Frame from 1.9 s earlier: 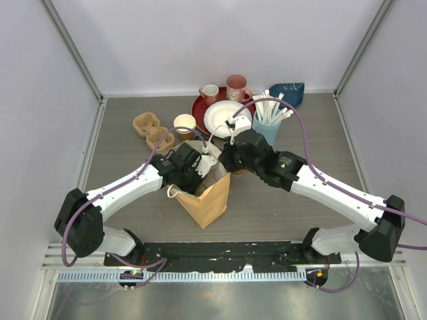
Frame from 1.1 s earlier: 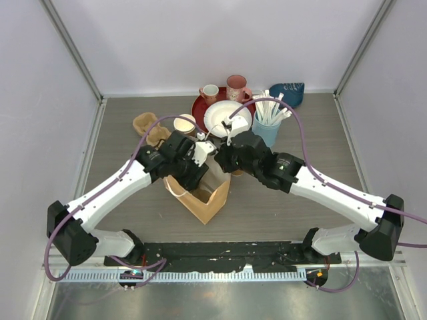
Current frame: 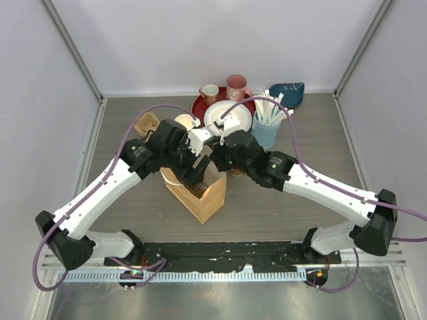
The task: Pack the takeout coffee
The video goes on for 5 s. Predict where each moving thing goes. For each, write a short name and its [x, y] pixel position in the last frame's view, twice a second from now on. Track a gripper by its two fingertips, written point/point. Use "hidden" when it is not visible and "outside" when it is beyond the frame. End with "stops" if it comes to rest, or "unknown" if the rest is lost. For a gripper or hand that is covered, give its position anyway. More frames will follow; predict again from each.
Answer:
brown paper bag: [195, 181] [193, 179] [186, 180] [185, 186] [184, 196] stops
robot's left gripper: [190, 165]/[203, 179] [190, 156]/[203, 172] [159, 127]/[180, 142] [134, 116]/[158, 127] [131, 120]/[153, 129] [146, 127]/[162, 142] [153, 139]/[163, 157] [154, 153]/[163, 172] [160, 164]/[163, 172] [163, 168]/[163, 169] [164, 169]/[164, 169]
robot's right gripper: [211, 157]/[212, 156] [211, 156]/[211, 156] [202, 160]/[202, 159] [196, 165]/[196, 165] [187, 167]/[187, 166] [184, 168]/[185, 148] [217, 136]/[230, 120] [227, 155]/[241, 147] [227, 161]/[232, 156] [229, 162]/[233, 157] [230, 161]/[233, 158]

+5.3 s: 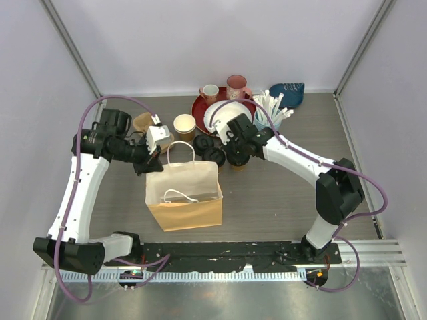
brown paper bag: [183, 195] [184, 193] [179, 192] [180, 187] [183, 185] [185, 185] [187, 185] [189, 185] stops
cardboard cup carrier: hidden [189, 206] [184, 203] [183, 199] [186, 198] hidden hidden hidden hidden hidden hidden
coffee cup with black lid: [238, 157] [243, 154] [230, 148] [207, 162] [199, 171] [198, 173] [200, 174] [203, 177] [204, 180] [205, 183] [206, 184]
robot's left gripper: [164, 169]/[164, 169] [161, 169]/[161, 169] [153, 172]/[153, 172] [157, 170]/[157, 170] [162, 168]/[162, 168] [164, 164]/[164, 164] stops
robot's right gripper: [232, 160]/[232, 159] [236, 155]/[237, 154] [229, 151]/[230, 150] [216, 162]/[217, 160] [197, 177]/[197, 175] [198, 173]/[197, 171] [202, 183]/[201, 182] [204, 184]/[204, 183] [205, 191]/[205, 190] stops

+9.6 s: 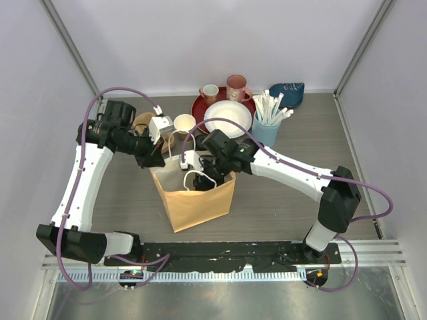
brown paper bag: [193, 189] [192, 189] [190, 189] [189, 188] [187, 188] [187, 187] [185, 186] [181, 184] stops
robot's right gripper: [203, 198]/[203, 184] [201, 196]/[200, 181] [199, 193]/[199, 177] [196, 189]/[196, 172] [191, 178]/[191, 159] [199, 141]/[208, 124] [227, 121]/[238, 112] [219, 140]/[227, 133] [218, 150]/[223, 144] [215, 152]/[219, 147] [218, 149]/[219, 148]

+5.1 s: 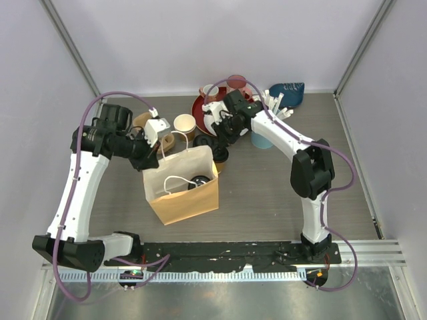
brown paper bag: [181, 184] [187, 185] [190, 185] [194, 186] [197, 187] stops
coffee cup with black lid: [200, 188] [207, 189] [210, 190] [213, 190] [215, 190] stops
coffee cup with black lid: [218, 159] [230, 132] [218, 130] [207, 141] [194, 163] [188, 177] [190, 189] [188, 193] stops
robot's left gripper: [159, 165]/[159, 165] [163, 165]/[163, 165] [166, 165]/[166, 165] [171, 167]/[171, 167] [174, 168]/[174, 168] stops
robot's right gripper: [221, 147]/[221, 146] [237, 121]/[238, 120] [231, 114]/[232, 113] [213, 129]/[214, 127] [200, 147]/[201, 145] [187, 163]/[187, 161] [187, 178]/[187, 176] [182, 185]/[181, 184] [181, 190]/[181, 189] stops

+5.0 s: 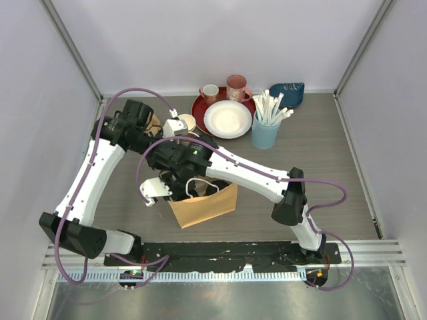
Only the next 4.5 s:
robot's right gripper: [179, 192]/[179, 191] [176, 194]/[176, 193] [175, 195]/[175, 194] [175, 195]/[174, 194] [179, 199]/[174, 191] [182, 197]/[176, 187] [179, 192]/[174, 180] [178, 185]/[173, 172] [181, 177]/[178, 161] [193, 154]/[195, 138]

